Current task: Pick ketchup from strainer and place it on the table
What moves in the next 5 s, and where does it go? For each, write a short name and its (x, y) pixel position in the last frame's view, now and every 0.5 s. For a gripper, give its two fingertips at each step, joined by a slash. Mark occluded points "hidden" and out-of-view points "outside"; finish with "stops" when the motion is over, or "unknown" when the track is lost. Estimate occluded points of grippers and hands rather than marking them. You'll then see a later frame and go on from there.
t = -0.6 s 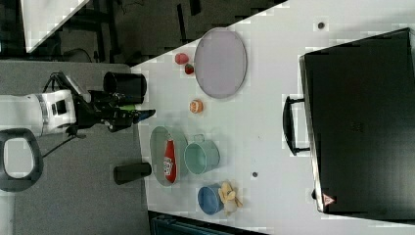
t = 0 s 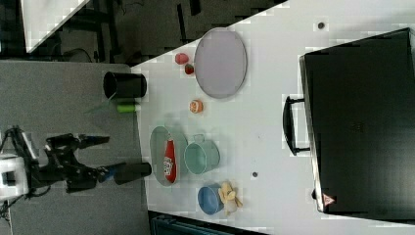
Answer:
red ketchup bottle: (170, 161) (170, 161) (170, 161) (170, 161) (170, 161) (170, 160) (169, 160) (146, 166) (131, 162) (130, 141) (147, 128)
black robot gripper: (125, 165)/(109, 139) (125, 166)/(112, 151) (125, 167)/(115, 164) (139, 165)/(136, 167) (167, 161)/(171, 162) (170, 160)/(173, 162) (172, 160)/(174, 162) (151, 167)/(152, 169) (136, 165)/(137, 168) (136, 144)/(137, 146) (154, 131)/(155, 133)

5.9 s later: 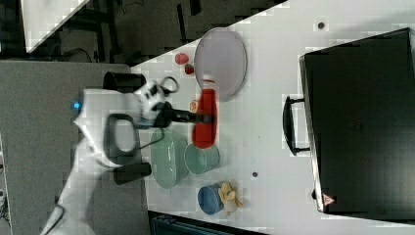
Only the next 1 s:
red ketchup bottle: (206, 116) (237, 136) (244, 144)
black robot gripper: (211, 118)/(214, 119) (235, 135)/(240, 138) (234, 129)/(239, 130)

